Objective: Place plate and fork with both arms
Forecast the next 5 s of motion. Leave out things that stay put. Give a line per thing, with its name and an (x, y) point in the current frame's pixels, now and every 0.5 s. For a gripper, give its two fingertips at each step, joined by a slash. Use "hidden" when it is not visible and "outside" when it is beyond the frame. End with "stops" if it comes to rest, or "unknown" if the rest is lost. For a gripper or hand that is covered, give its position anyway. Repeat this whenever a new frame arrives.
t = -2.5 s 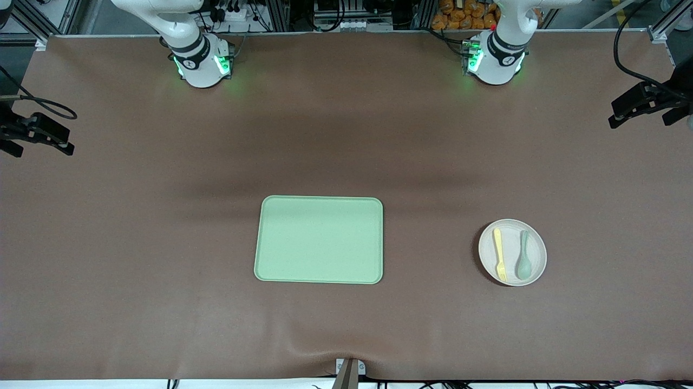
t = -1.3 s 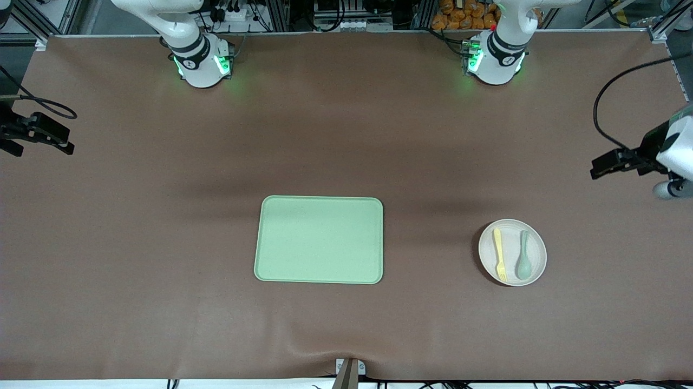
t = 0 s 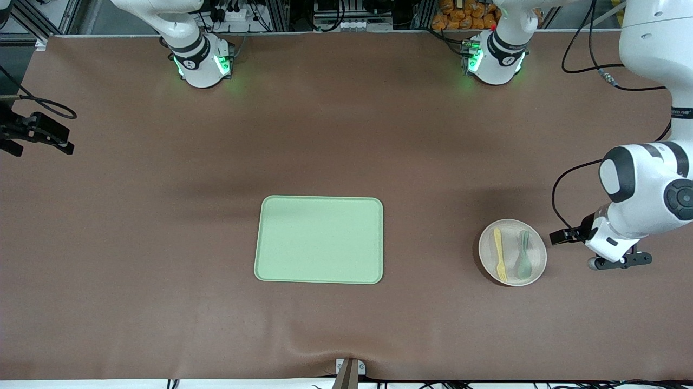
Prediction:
round beige plate: (512, 253) (512, 253) (512, 253) (512, 253) (512, 253) (510, 255) (496, 256) (468, 249) (411, 241) (364, 240) (345, 240)
yellow fork: (499, 254) (499, 254) (499, 254) (499, 254) (499, 254) (498, 257) (486, 260) (458, 252) (402, 245) (357, 243) (337, 244)
pale green spoon: (524, 255) (524, 255) (524, 255) (524, 255) (524, 255) (522, 257) (511, 258) (484, 251) (427, 244) (380, 242) (360, 242)
robot's left gripper: (554, 242)/(586, 238) (546, 247)/(576, 242) (542, 249)/(571, 244) (538, 251)/(566, 247) (537, 252)/(554, 249) (538, 252)/(543, 251) (530, 252)/(531, 252) (510, 245)/(511, 245) (435, 235)/(437, 235) (396, 237)/(397, 237) (375, 237)/(376, 237)

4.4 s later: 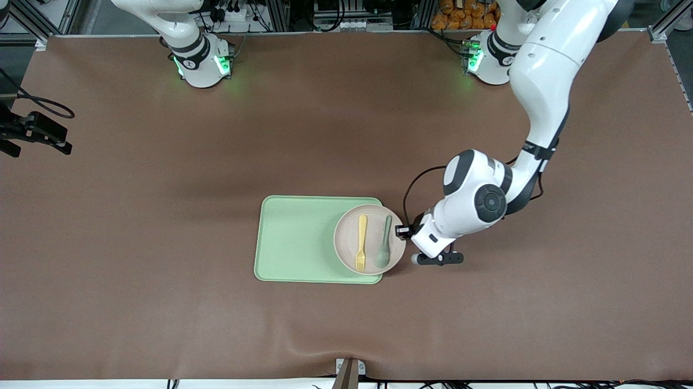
round beige plate: (369, 240) (346, 240) stops
yellow fork: (362, 243) (339, 244) stops
pale green spoon: (386, 242) (362, 242) stops
robot's left gripper: (402, 237)/(403, 237) (376, 236)/(378, 236) (373, 237)/(374, 237) (360, 243)/(381, 240) (402, 246)/(433, 239) (483, 229)/(518, 221) (579, 189)/(620, 186) (612, 156)/(662, 158) (636, 130)/(690, 132) (637, 124)/(691, 126) (639, 119)/outside
robot's right gripper: (21, 152)/(68, 150) (19, 155)/(66, 152) (36, 163)/(80, 159) (56, 164)/(99, 158) (102, 192)/(143, 182) (182, 232)/(220, 224) (256, 251)/(289, 247) (303, 256)/(326, 253) (315, 249)/(337, 245) (320, 247)/(340, 243) (323, 247)/(340, 244)

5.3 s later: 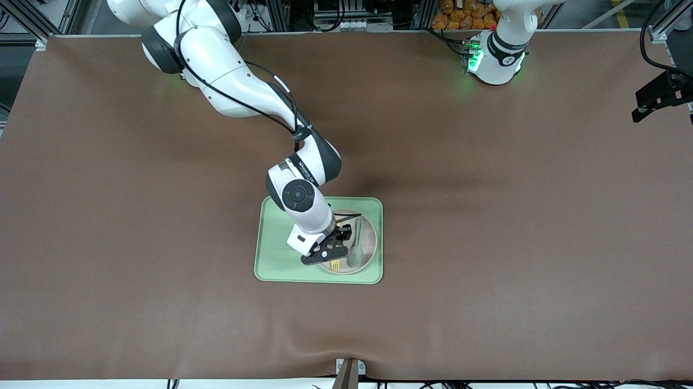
yellow fork: (336, 245) (334, 245) (331, 245) (318, 247) (299, 249) stops
robot's left gripper: (636, 119)/(690, 120) (634, 118)/(688, 120) (632, 117)/(686, 118) (630, 119)/(682, 119) (630, 120)/(682, 119) (628, 122)/(679, 121) (622, 126)/(672, 126) (622, 126)/(673, 126) (623, 125)/(674, 125) (622, 125)/(673, 125) (614, 126)/(665, 127)
robot's right gripper: (325, 246)/(340, 243) (328, 247)/(334, 245) (330, 247)/(332, 246) (316, 252)/(319, 252) (294, 256)/(297, 255) (288, 249)/(291, 248) (280, 249)/(298, 246) (250, 251)/(282, 246) (168, 248)/(206, 246) (96, 233)/(138, 230) (36, 203)/(82, 200)

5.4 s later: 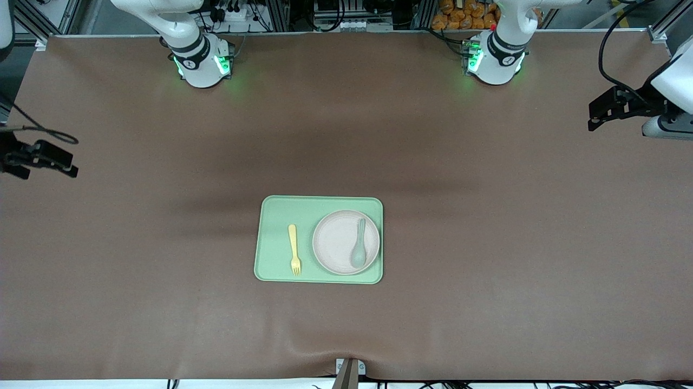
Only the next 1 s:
robot's right gripper: (29, 175)/(74, 174) (52, 160)/(95, 157) (23, 164)/(71, 162)

